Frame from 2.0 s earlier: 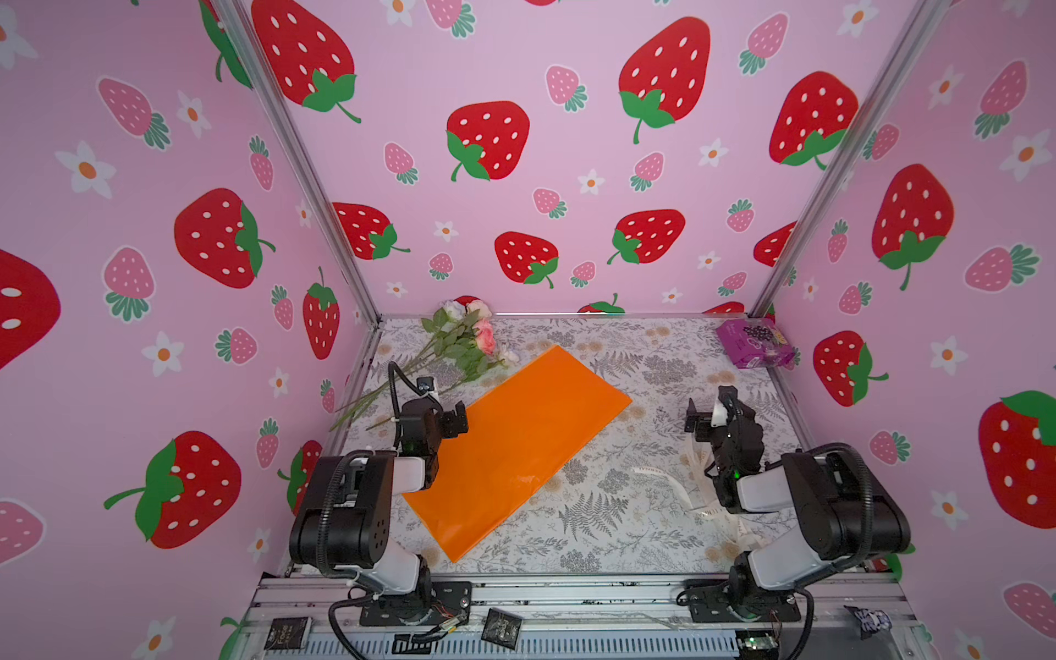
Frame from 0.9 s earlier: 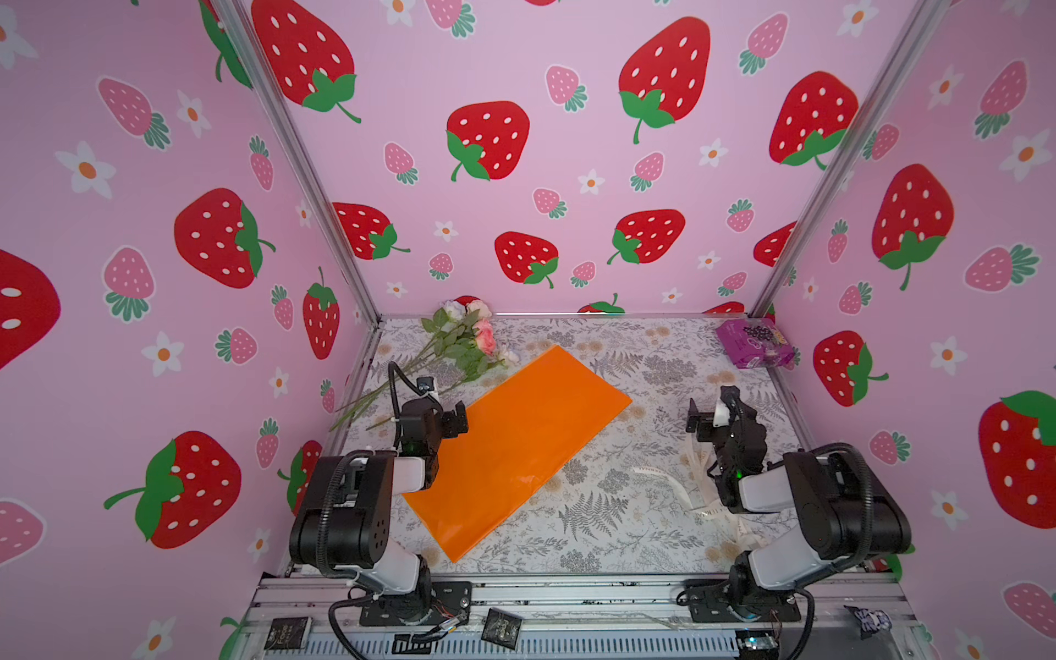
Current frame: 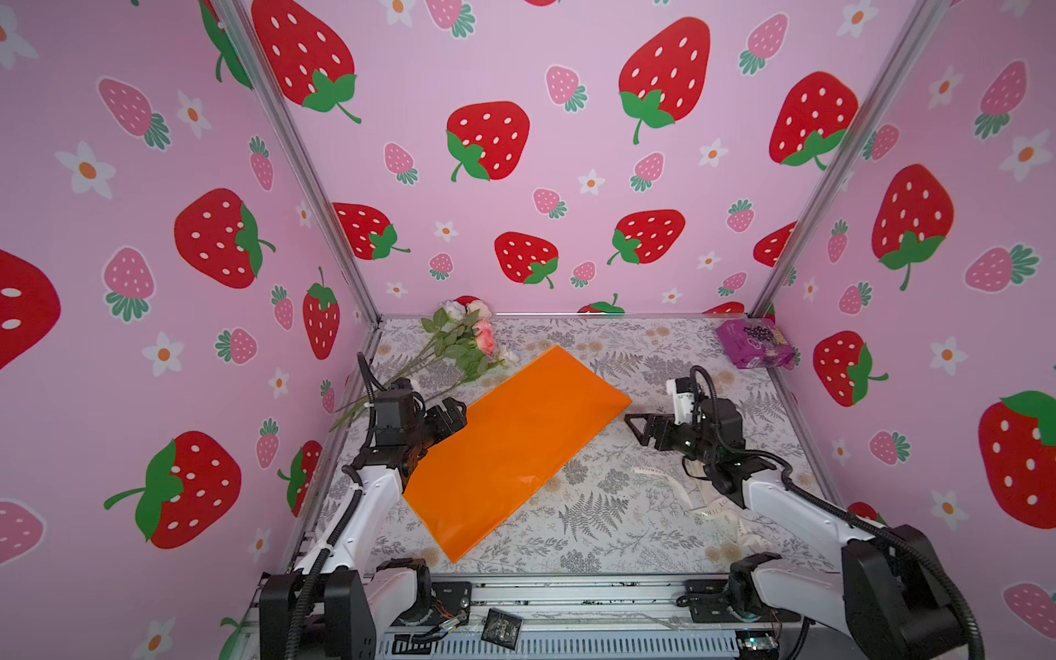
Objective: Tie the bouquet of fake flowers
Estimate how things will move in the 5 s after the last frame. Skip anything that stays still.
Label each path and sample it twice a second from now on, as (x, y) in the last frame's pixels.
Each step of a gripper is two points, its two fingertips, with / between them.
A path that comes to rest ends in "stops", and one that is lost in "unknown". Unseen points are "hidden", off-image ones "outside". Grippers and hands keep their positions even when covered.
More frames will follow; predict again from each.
orange wrapping paper: (515, 444) (516, 444) (523, 442) (537, 439) (564, 434) (586, 431) (587, 424) stops
robot's left gripper: (433, 425)/(464, 407) (471, 466)/(502, 448) (479, 474)/(508, 456) (510, 471)/(539, 459) (500, 464)/(535, 453) (483, 468)/(520, 458) (481, 471)/(513, 460) (495, 476)/(519, 467) (517, 487)/(536, 476) (529, 482)/(547, 471) (540, 475)/(555, 464)
robot's right gripper: (627, 420)/(648, 422) (590, 448)/(602, 457) (580, 449)/(589, 459) (587, 435)/(588, 436) (638, 429)/(638, 430) (642, 414)/(643, 414) (627, 385)/(628, 385) (630, 383)/(645, 379) (601, 465)/(613, 461) (601, 476)/(611, 473) (601, 472)/(610, 469)

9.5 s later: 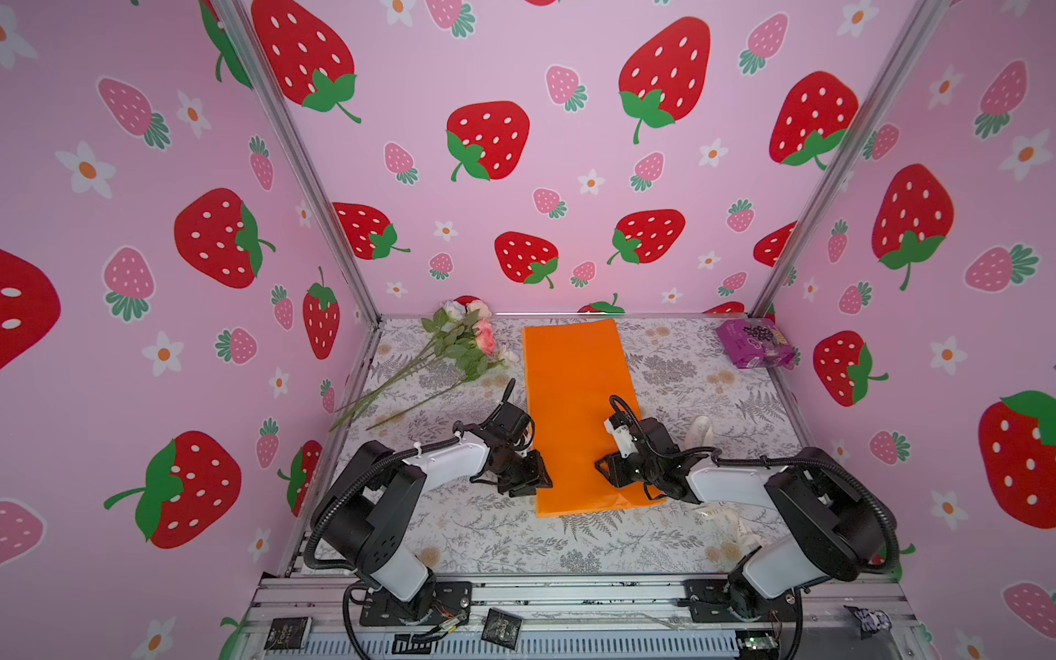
orange wrapping paper: (586, 417) (586, 417) (586, 417) (586, 417) (586, 417) (587, 419) (601, 420) (615, 419) (626, 418) (607, 422) (595, 424)
robot's left gripper: (537, 490)/(551, 484) (546, 486)/(554, 482) (556, 476)/(561, 474) (562, 467)/(563, 467) (564, 460)/(565, 459) (555, 457)/(572, 447) (553, 437)/(572, 430) (579, 438)/(596, 437) (566, 456)/(578, 455) (534, 488)/(545, 486) (538, 496)/(549, 494)
robot's right gripper: (597, 466)/(607, 463) (597, 466)/(608, 463) (601, 466)/(615, 460) (577, 507)/(589, 483) (574, 488)/(587, 470) (600, 465)/(600, 464) (661, 412)/(661, 412) (694, 410)/(694, 410) (720, 414)/(720, 414) (719, 421)/(719, 421) (727, 407)/(727, 407)

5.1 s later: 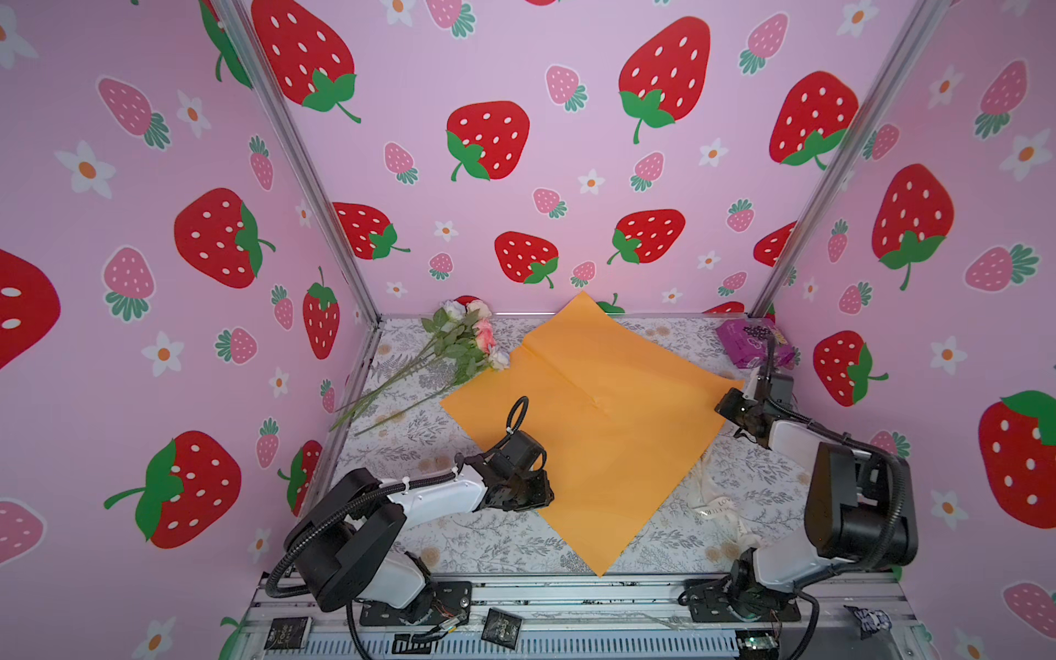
cream ribbon: (705, 487) (705, 487) (711, 491) (724, 500) (742, 500) (749, 493) stops
robot's left gripper: (541, 501)/(552, 498) (524, 508)/(539, 505) (536, 478)/(554, 476) (541, 482)/(558, 479) (553, 488)/(569, 485) (567, 489)/(585, 485) (455, 397)/(479, 397) (442, 381)/(463, 385) (451, 382)/(469, 391) (452, 381)/(467, 389) (460, 381)/(462, 382)
robot's right gripper: (726, 402)/(726, 402) (697, 397)/(700, 399) (699, 420)/(702, 422) (694, 469)/(694, 469) (752, 457)/(752, 457) (701, 402)/(709, 407) (634, 419)/(643, 420) (619, 426)/(628, 427) stops

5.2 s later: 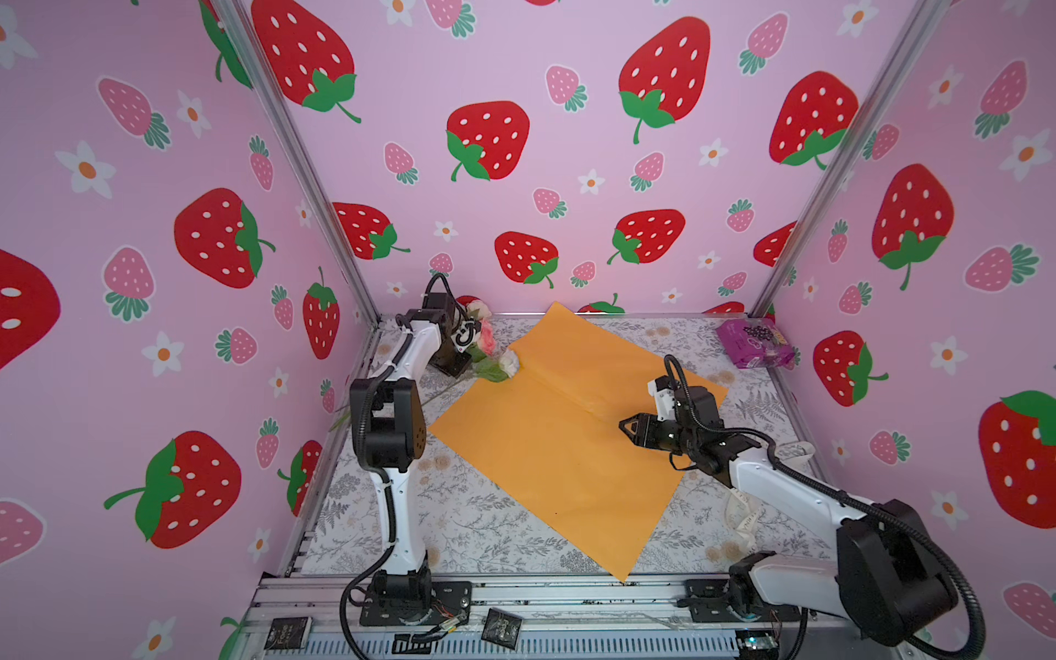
white fake flower: (452, 386) (495, 374) (544, 386) (589, 411) (608, 408) (592, 388) (574, 387) (572, 388) (573, 392) stops
robot's left gripper: (458, 370)/(458, 370) (485, 357)/(485, 357) (550, 376)/(550, 376) (587, 391)/(587, 391) (599, 381)/(599, 381) (545, 370)/(573, 353) (459, 404)/(492, 387) (457, 412)/(492, 396) (458, 415)/(492, 400) (454, 417)/(489, 402) (432, 372)/(458, 371)
robot's right gripper: (620, 427)/(631, 430) (627, 422)/(638, 425) (638, 425)/(649, 429) (618, 431)/(626, 435) (601, 431)/(602, 432) (589, 406)/(590, 406) (566, 411)/(567, 411) (569, 413)/(570, 413) (572, 420)/(573, 420) (569, 417)/(580, 420) (585, 408)/(598, 409)

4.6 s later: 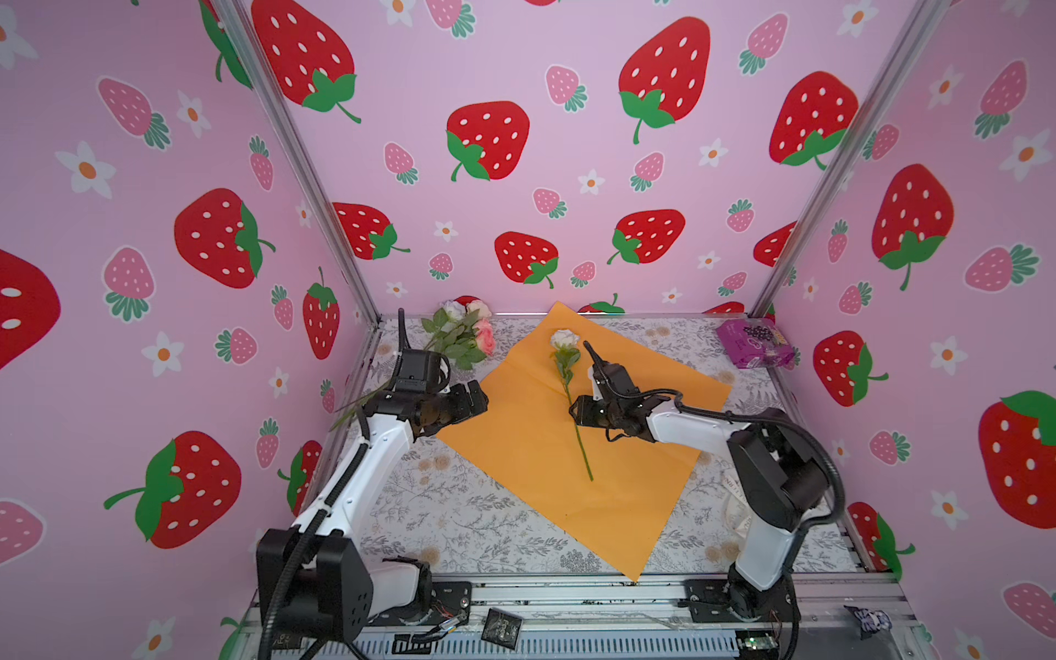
pink fake rose: (436, 370) (436, 370) (436, 370) (436, 370) (435, 367) (445, 360) (502, 371) (559, 381) (592, 396) stops
robot's left gripper: (451, 415)/(486, 400) (423, 371)/(450, 374) (395, 355)/(420, 366) (402, 355)/(426, 369) (411, 363)/(419, 368) (431, 362)/(431, 363) (459, 367)/(459, 368) (561, 374)/(561, 374) (595, 386)/(595, 386) (588, 391)/(593, 389) (585, 380)/(598, 377)
robot's right gripper: (571, 411)/(584, 414) (586, 414)/(600, 415) (585, 418)/(599, 419) (583, 421)/(597, 423) (587, 418)/(600, 420) (590, 420)/(603, 422) (599, 417)/(611, 419) (632, 410)/(646, 414) stops

